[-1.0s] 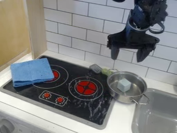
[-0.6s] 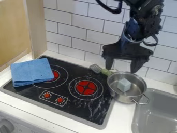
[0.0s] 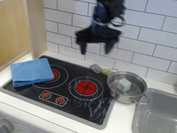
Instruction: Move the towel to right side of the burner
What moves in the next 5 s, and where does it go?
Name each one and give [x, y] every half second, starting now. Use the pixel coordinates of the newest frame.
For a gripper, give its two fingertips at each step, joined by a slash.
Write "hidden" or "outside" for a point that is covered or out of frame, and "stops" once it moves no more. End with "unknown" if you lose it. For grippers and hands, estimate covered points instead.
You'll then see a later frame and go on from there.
blue folded towel: [32, 72] [32, 72] [32, 72] [32, 72] [32, 72] [32, 72] [32, 71] [37, 71] [52, 72] [66, 79] [80, 86]
black robot gripper: [83, 54]/[107, 54] [55, 59]/[77, 57] [29, 71]/[51, 66] [20, 76]/[43, 69] [20, 81]/[42, 74] [24, 82]/[43, 75] [25, 81]/[44, 74] [29, 80]/[48, 73] [45, 81]/[63, 75] [59, 88]/[78, 82] [73, 95]/[93, 90]

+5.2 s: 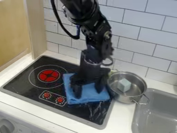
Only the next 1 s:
black robot gripper: [78, 98]/[99, 93] [77, 94]/[98, 88] [74, 85]/[97, 80]

